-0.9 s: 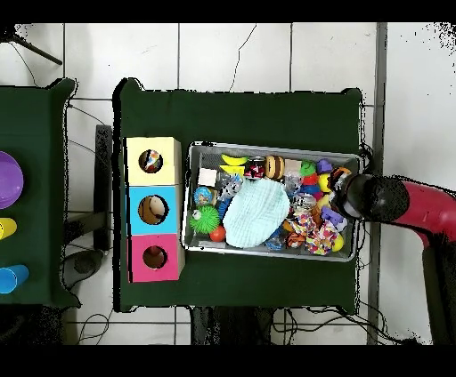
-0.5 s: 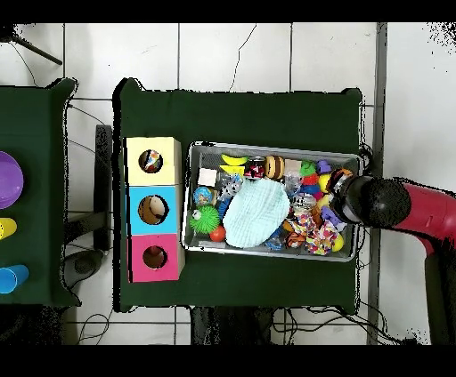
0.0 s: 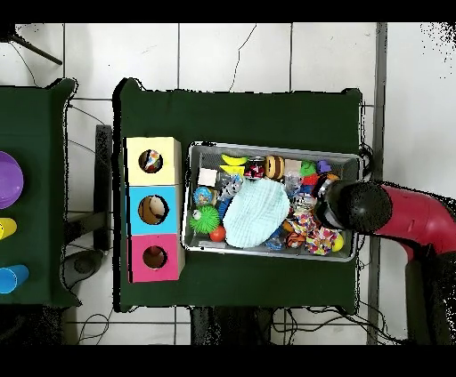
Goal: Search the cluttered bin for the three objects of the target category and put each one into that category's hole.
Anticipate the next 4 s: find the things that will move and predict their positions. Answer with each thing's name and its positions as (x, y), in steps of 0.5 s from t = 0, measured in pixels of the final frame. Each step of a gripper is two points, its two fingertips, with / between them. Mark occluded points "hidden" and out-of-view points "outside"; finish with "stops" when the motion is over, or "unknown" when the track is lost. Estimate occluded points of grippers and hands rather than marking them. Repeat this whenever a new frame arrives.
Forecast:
small orange basketball: (328, 186) (299, 195) (286, 199) (271, 204) (247, 211) (227, 216) (211, 222) (190, 235) (165, 250)
gripper: (327, 189)/(333, 193) (295, 198)/(302, 201) (282, 204)/(288, 208) (267, 209)/(273, 213) (243, 216)/(248, 221) (221, 221)/(227, 227) (205, 225)/(211, 232) (191, 237)/(196, 243) (156, 257)/(161, 264)

